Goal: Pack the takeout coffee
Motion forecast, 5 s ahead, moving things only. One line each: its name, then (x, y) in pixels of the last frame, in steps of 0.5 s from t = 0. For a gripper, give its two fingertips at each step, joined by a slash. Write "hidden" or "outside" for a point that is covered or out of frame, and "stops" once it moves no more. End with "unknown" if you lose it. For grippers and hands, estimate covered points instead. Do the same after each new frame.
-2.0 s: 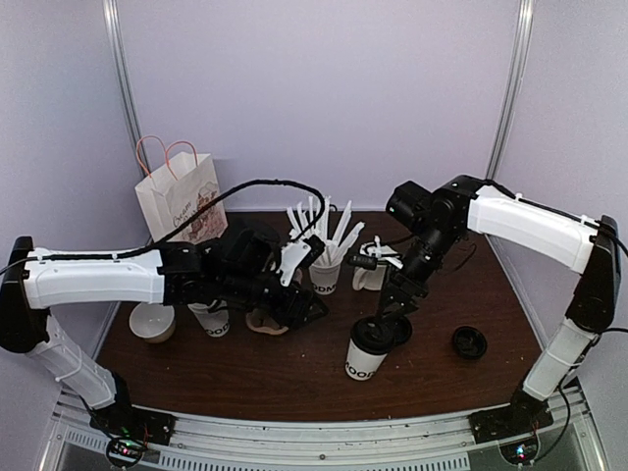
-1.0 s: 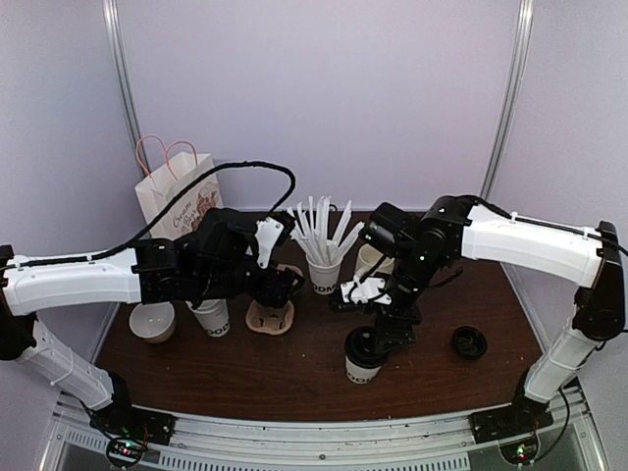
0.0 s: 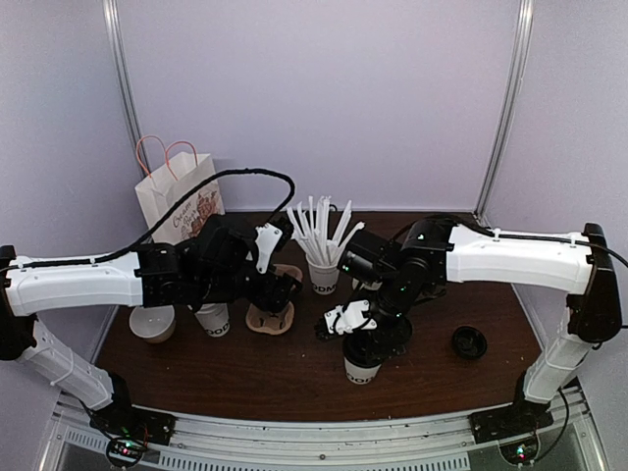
white paper cup with black lid: (362, 355) (371, 349) (425, 291) (460, 267) (464, 268) stops
white printed paper cup: (209, 308) (209, 308) (209, 308) (209, 308) (209, 308) (209, 308) (209, 308) (209, 308) (209, 308) (196, 294) (205, 293)
white printed paper cup: (211, 312) (211, 312) (211, 312) (211, 312) (211, 312) (211, 312) (211, 312) (211, 312) (211, 312) (199, 298) (210, 298)
robot's left gripper: (273, 270)/(300, 286) (272, 269)/(299, 286) (278, 264)/(305, 284) (278, 259)/(305, 280) (260, 261)/(288, 283) (239, 256)/(266, 281) (207, 277)/(222, 290) (210, 297)/(221, 305) (218, 304)/(221, 306) (207, 290)/(208, 290) (207, 282)/(207, 282)
robot's right gripper: (369, 363)/(358, 328) (376, 354)/(366, 323) (429, 284)/(435, 258) (459, 258)/(471, 240) (461, 261)/(474, 243) (461, 261)/(480, 239) (440, 254)/(455, 235) (408, 283)/(415, 260) (397, 303)/(400, 278) (390, 311)/(392, 285) (385, 316)/(385, 290)

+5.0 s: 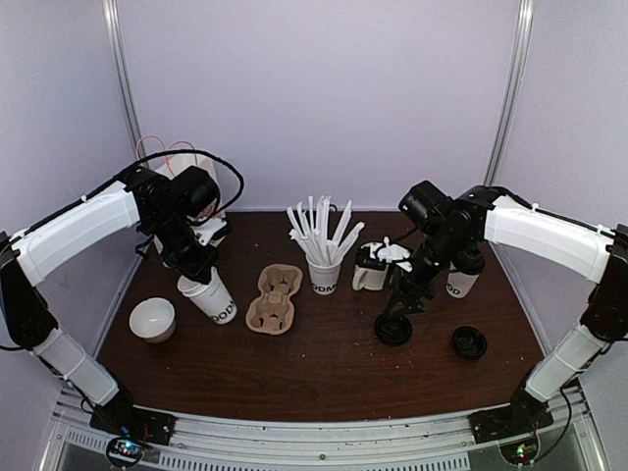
white printed paper cup: (206, 293) (192, 290) (193, 289) (195, 279) (204, 269) (217, 268) (220, 272) (243, 291) (269, 311) (275, 296) (272, 266)
white printed paper cup: (211, 298) (196, 295) (197, 293) (199, 283) (209, 273) (222, 272) (226, 275) (249, 293) (274, 313) (281, 298) (278, 269)
robot's left gripper: (207, 281)/(207, 281) (195, 267)/(195, 267) (203, 279)/(204, 279) (202, 272)/(203, 272) (205, 254)/(206, 254) (209, 251)/(209, 250) (211, 250)/(212, 250) (201, 244)/(202, 244) (189, 226)/(189, 225) (214, 265)/(228, 265) (248, 262)/(254, 264)
robot's right gripper: (385, 317)/(385, 290) (329, 322)/(327, 287) (304, 331)/(302, 294) (306, 334)/(304, 297) (286, 323)/(289, 285) (238, 293)/(249, 259) (231, 302)/(239, 277) (242, 297)/(247, 270) (291, 346)/(292, 322) (291, 310)/(294, 293) (283, 293)/(287, 280)

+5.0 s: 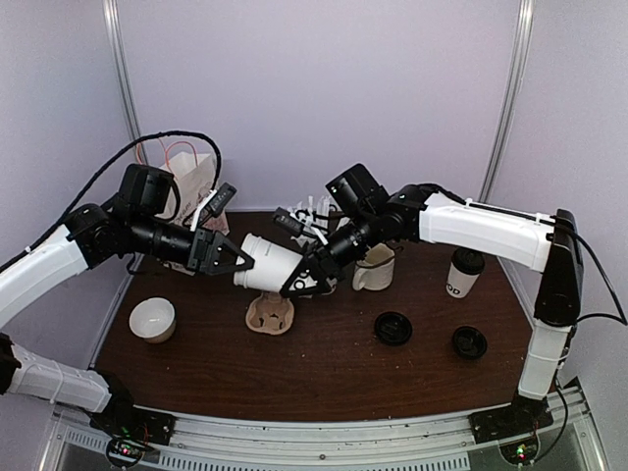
white printed paper cup: (272, 266) (271, 266) (269, 266) (267, 266) (263, 264) (224, 241) (270, 304) (310, 337) (325, 346) stops
white printed paper cup: (278, 269) (278, 269) (276, 269) (275, 269) (277, 271) (315, 284) (364, 229) (394, 189) (402, 177) (393, 190) (373, 218)
robot's left gripper: (246, 262)/(253, 264) (249, 261)/(253, 262) (251, 261)/(252, 262) (250, 261)/(250, 261) (247, 259)/(247, 259) (208, 233)/(209, 233) (265, 307)/(266, 308) (323, 348)/(323, 349) (327, 352)/(329, 361) (329, 300)/(333, 329) (326, 203)/(339, 231)
robot's right gripper: (283, 293)/(287, 279) (282, 293)/(285, 279) (282, 294)/(284, 281) (282, 295)/(283, 282) (284, 298)/(284, 284) (324, 310)/(322, 297) (372, 261)/(367, 251) (405, 202)/(402, 197) (403, 198)/(400, 193) (398, 211)/(394, 206) (378, 255)/(367, 240)

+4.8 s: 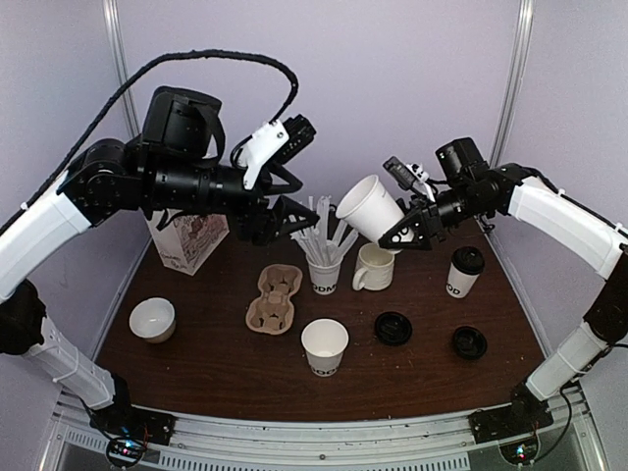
white printed paper cup: (374, 213) (372, 223) (351, 231) (234, 262) (194, 285) (189, 294) stops
black plastic lid: (392, 328) (392, 328) (392, 328) (392, 328) (392, 328) (392, 328) (392, 328) (392, 328) (392, 328) (392, 308) (391, 260)
robot's left gripper: (302, 190)/(319, 223) (349, 227)/(355, 245) (331, 236)/(331, 236) (210, 271)/(211, 272) (197, 284)/(198, 284) (193, 289)/(202, 295) (206, 254)/(223, 267) (249, 243)/(272, 270) (254, 235)/(277, 261) (255, 237)/(278, 262) (284, 234)/(302, 270)
robot's right gripper: (381, 243)/(374, 231) (377, 257)/(366, 242) (388, 261)/(374, 241) (403, 255)/(400, 238) (406, 259)/(403, 241) (406, 264)/(404, 245) (418, 319)/(418, 298) (406, 344)/(403, 325) (398, 347)/(395, 334) (397, 346)/(396, 342) (393, 277)/(393, 275)

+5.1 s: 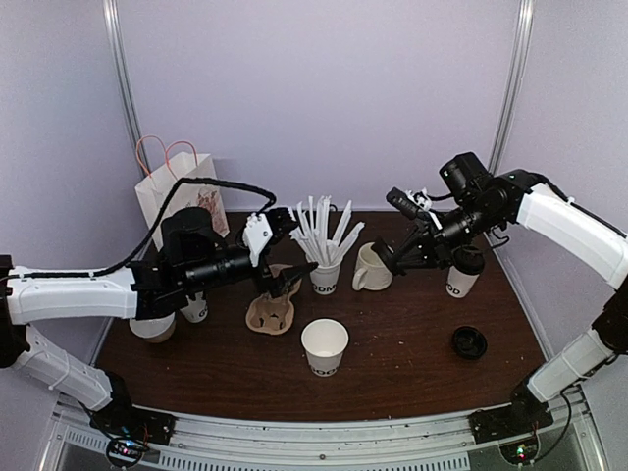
black plastic lid: (386, 256) (369, 243) (368, 239) (370, 239) (372, 239) (372, 239) (371, 239) (361, 243) (333, 293) (324, 326) (325, 331)
robot's left gripper: (298, 225)/(317, 266) (339, 228)/(364, 282) (345, 219)/(376, 268) (349, 219)/(376, 260) (354, 222)/(379, 264) (353, 223)/(380, 263) (355, 221)/(383, 260) (349, 227)/(373, 263) (323, 266)/(333, 304) (316, 314)/(323, 345) (320, 315)/(327, 346)
robot's right gripper: (390, 267)/(390, 265) (377, 241)/(376, 241) (377, 235)/(375, 236) (377, 234)/(375, 235) (379, 235)/(376, 236) (378, 234)/(376, 235) (378, 232)/(376, 233) (389, 226)/(379, 231) (400, 262)/(405, 256) (391, 304)/(395, 294) (390, 309)/(394, 299)

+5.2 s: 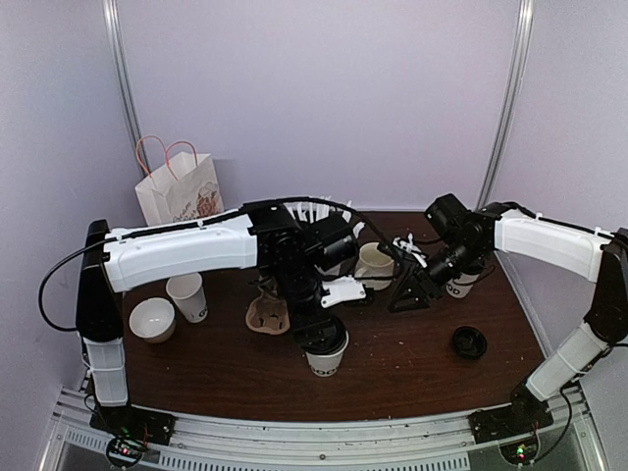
robot's left gripper: (316, 318)/(324, 348) (317, 319)/(324, 349) (321, 315)/(328, 345) (321, 319)/(328, 349) (321, 311)/(330, 351) (274, 283)/(296, 312) (294, 309)/(319, 317) (302, 318)/(322, 324) (304, 322)/(323, 327) (305, 324)/(320, 329) (295, 315)/(316, 326)
robot's right gripper: (390, 310)/(393, 300) (389, 312)/(392, 301) (389, 313)/(392, 302) (389, 314)/(391, 303) (389, 315)/(392, 304) (382, 311)/(388, 307) (361, 333)/(368, 337) (352, 331)/(358, 336) (347, 337)/(352, 341) (349, 341)/(351, 342) (346, 330)/(352, 328)

